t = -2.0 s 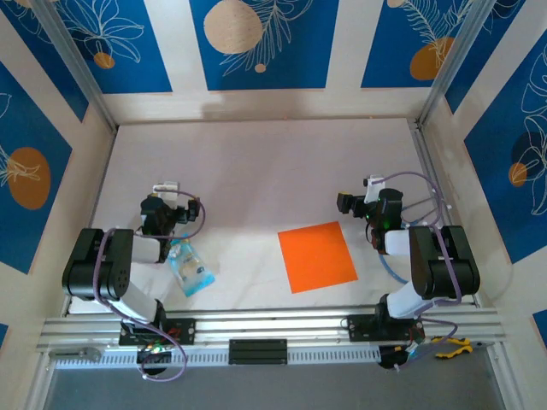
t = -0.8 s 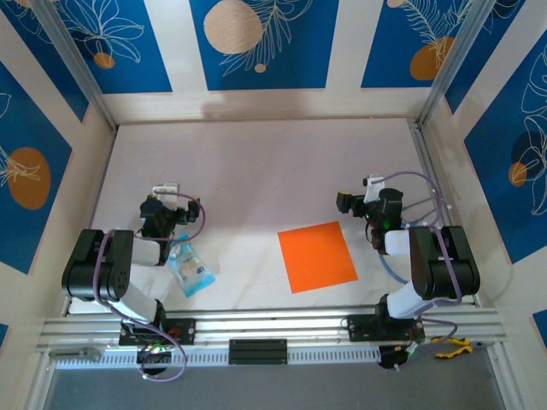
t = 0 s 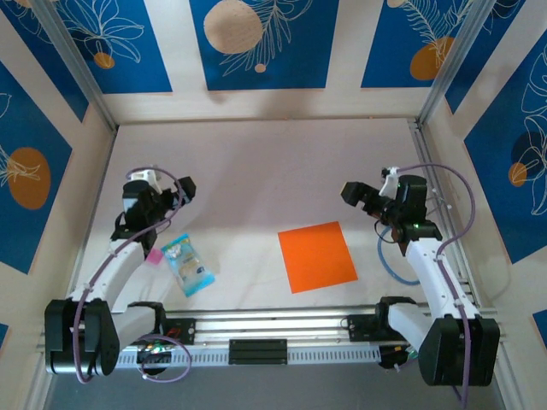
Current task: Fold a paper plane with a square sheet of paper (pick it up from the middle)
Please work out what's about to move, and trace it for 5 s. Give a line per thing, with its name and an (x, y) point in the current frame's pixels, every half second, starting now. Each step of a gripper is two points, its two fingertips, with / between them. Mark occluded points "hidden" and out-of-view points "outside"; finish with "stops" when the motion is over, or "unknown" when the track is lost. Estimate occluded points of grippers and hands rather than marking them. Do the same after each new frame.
orange square paper sheet: (317, 257) (317, 257) (317, 257) (297, 248) (275, 238) (264, 233) stops
robot's left gripper: (164, 190)/(189, 181) (220, 214)/(239, 211) (226, 217)/(248, 216) (217, 218)/(241, 218) (199, 211)/(227, 213) (196, 214)/(224, 215) (226, 209)/(246, 209) (249, 220)/(272, 223) (248, 225)/(273, 227) (249, 227)/(275, 229) (251, 228)/(277, 230)
robot's right gripper: (345, 188)/(365, 197) (314, 236)/(331, 244) (312, 244)/(330, 254) (301, 241)/(319, 253) (272, 226)/(289, 240) (259, 217)/(276, 231) (300, 204)/(317, 219) (309, 214)/(329, 228) (304, 220)/(327, 234) (306, 225)/(331, 236) (307, 224)/(332, 235)

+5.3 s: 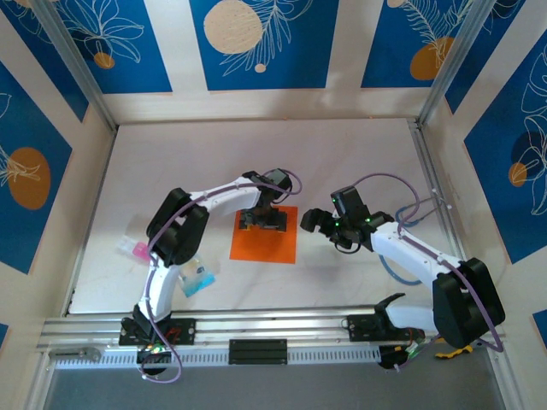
orange square paper sheet: (264, 233) (264, 233) (265, 232) (266, 232) (269, 231) (281, 217) (285, 216) (283, 221) (278, 225) (274, 226) (272, 226)
robot's left gripper: (251, 229)/(277, 231) (251, 229)/(277, 232) (252, 229)/(277, 232) (257, 229)/(273, 231) (262, 225)/(272, 226) (273, 214)/(282, 214) (278, 211)/(284, 206) (272, 223)/(281, 219) (264, 224)/(276, 220) (258, 224)/(270, 221) (254, 224)/(265, 222)
robot's right gripper: (307, 224)/(332, 235) (307, 224)/(333, 235) (308, 224)/(333, 235) (309, 221)/(334, 232) (313, 222)/(338, 235) (318, 221)/(342, 235) (321, 218)/(341, 232) (310, 218)/(330, 234) (304, 218)/(320, 229) (300, 216)/(314, 228) (298, 219)/(311, 229)

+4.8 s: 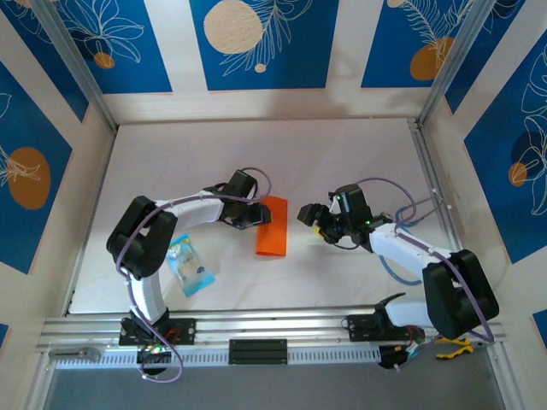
robot's right gripper: (299, 218)/(313, 229) (297, 219)/(310, 230) (297, 220)/(309, 230) (297, 220)/(309, 230) (297, 220)/(309, 230) (297, 221)/(309, 230) (298, 223)/(308, 231) (292, 226)/(294, 227) (293, 227)/(294, 229) (284, 223)/(284, 223) (278, 225)/(278, 225)

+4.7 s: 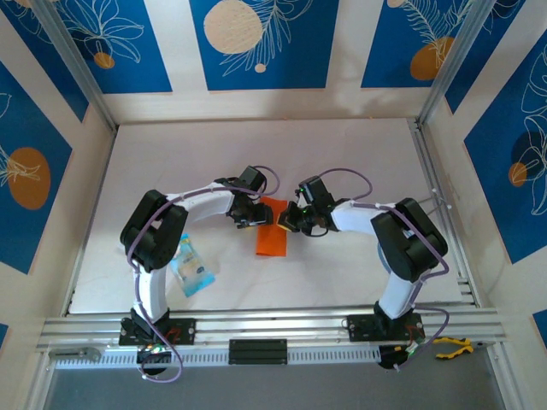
orange square paper sheet: (272, 226) (272, 226) (275, 225) (280, 224) stops
robot's left gripper: (253, 226)/(269, 224) (253, 226)/(269, 225) (254, 223)/(270, 221) (269, 209)/(271, 209) (277, 215)/(277, 215) (272, 225)/(272, 225) (273, 222)/(273, 222) (272, 230)/(272, 230) (270, 232)/(270, 232) (275, 232)/(275, 232) (271, 239)/(271, 239)

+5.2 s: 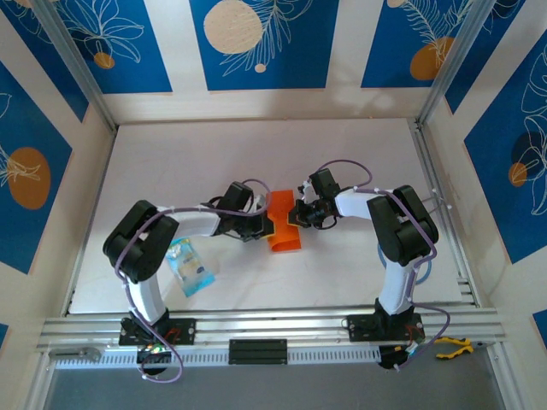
robot's left gripper: (275, 234)/(275, 233) (276, 242)/(277, 241) (271, 249)/(271, 249) (269, 255)/(270, 255) (277, 241)/(278, 241) (269, 254)/(270, 254) (267, 227)/(269, 226) (274, 214)/(276, 214) (272, 218)/(274, 217) (273, 209)/(275, 208) (270, 208)/(270, 208)

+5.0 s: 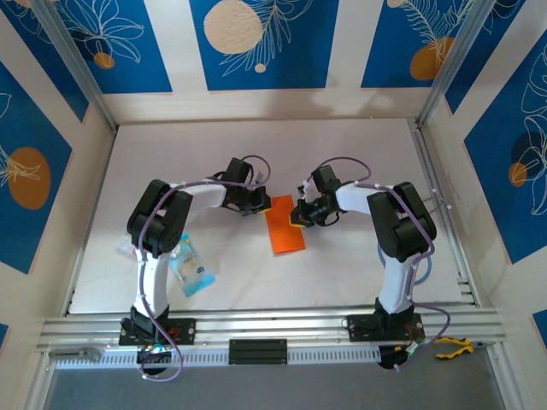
robot's left gripper: (270, 208)/(270, 208) (273, 198)/(273, 198) (269, 202)/(270, 202) (265, 198)/(266, 198) (272, 193)/(273, 193) (274, 215)/(275, 215) (268, 210)/(269, 210) (268, 205)/(269, 204) (266, 195)/(267, 194) (261, 195)/(263, 193) (269, 197)/(271, 196)

